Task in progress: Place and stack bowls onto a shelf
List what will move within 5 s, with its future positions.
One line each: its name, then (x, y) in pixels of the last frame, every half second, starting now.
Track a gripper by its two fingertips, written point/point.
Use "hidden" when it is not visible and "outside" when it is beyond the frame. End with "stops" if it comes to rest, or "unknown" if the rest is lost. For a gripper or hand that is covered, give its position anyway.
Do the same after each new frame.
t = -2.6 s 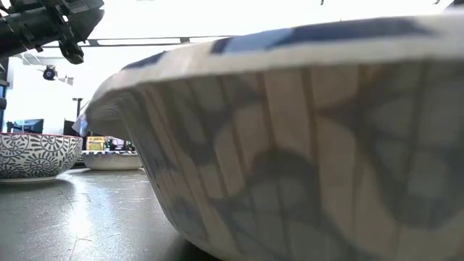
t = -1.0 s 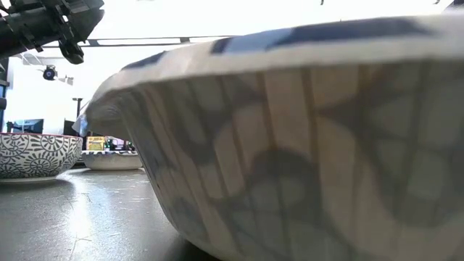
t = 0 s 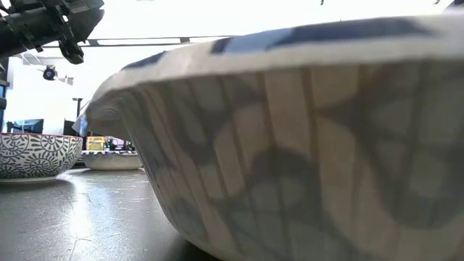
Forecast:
right gripper: outside outside outside (392, 73)/(413, 73) (385, 79)/(408, 79) (375, 89)/(400, 89) (369, 100)/(394, 100) (366, 114)/(392, 114) (366, 123)/(389, 123) (366, 131)/(384, 131) (366, 134)/(376, 134)

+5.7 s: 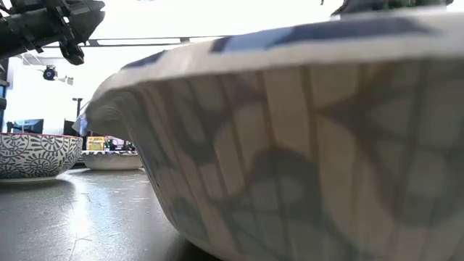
right gripper: (362, 112)/(370, 112) (334, 83)/(341, 83) (306, 70)/(313, 70) (295, 78)/(303, 78) (288, 98)/(295, 98) (283, 107)/(290, 107) (279, 115)/(286, 115) (275, 122)/(282, 122) (272, 125)/(283, 125) (269, 126)/(285, 126) (268, 125)/(287, 125)

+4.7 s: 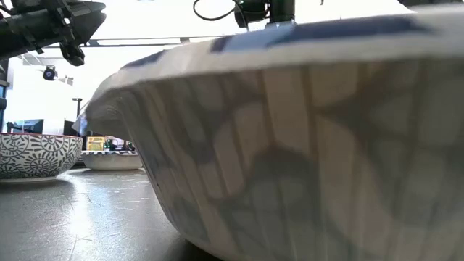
right gripper: (268, 127)/(286, 127) (267, 124)/(288, 124) (271, 91)/(293, 91) (289, 60)/(311, 60) (331, 69)/(353, 69) (353, 91)/(375, 91) (349, 118)/(371, 118) (352, 135)/(373, 135) (352, 144)/(373, 144) (352, 147)/(373, 147) (352, 149)/(373, 149)

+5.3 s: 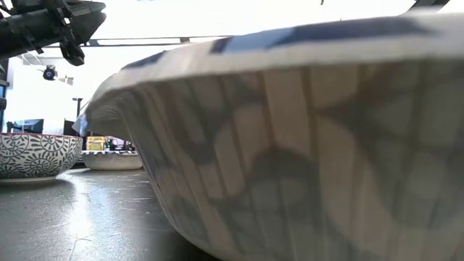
right gripper: (352, 149)/(373, 149) (352, 149)/(373, 149) (352, 149)/(373, 149) (355, 149)/(370, 149) (359, 149)/(366, 149) (359, 146)/(366, 146) (359, 140)/(366, 140) (359, 134)/(366, 134) (345, 107)/(353, 107) (330, 83)/(337, 83) (313, 73)/(320, 73)

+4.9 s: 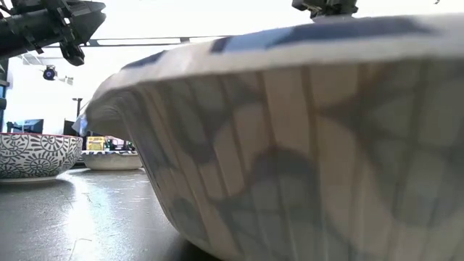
right gripper: (315, 69)/(323, 69) (304, 87)/(312, 87) (301, 102)/(308, 102) (300, 104)/(309, 104) (298, 103)/(312, 103) (298, 98)/(316, 98) (298, 87)/(320, 87) (302, 70)/(324, 70) (293, 56)/(314, 57) (266, 43)/(284, 46) (238, 30)/(254, 35)

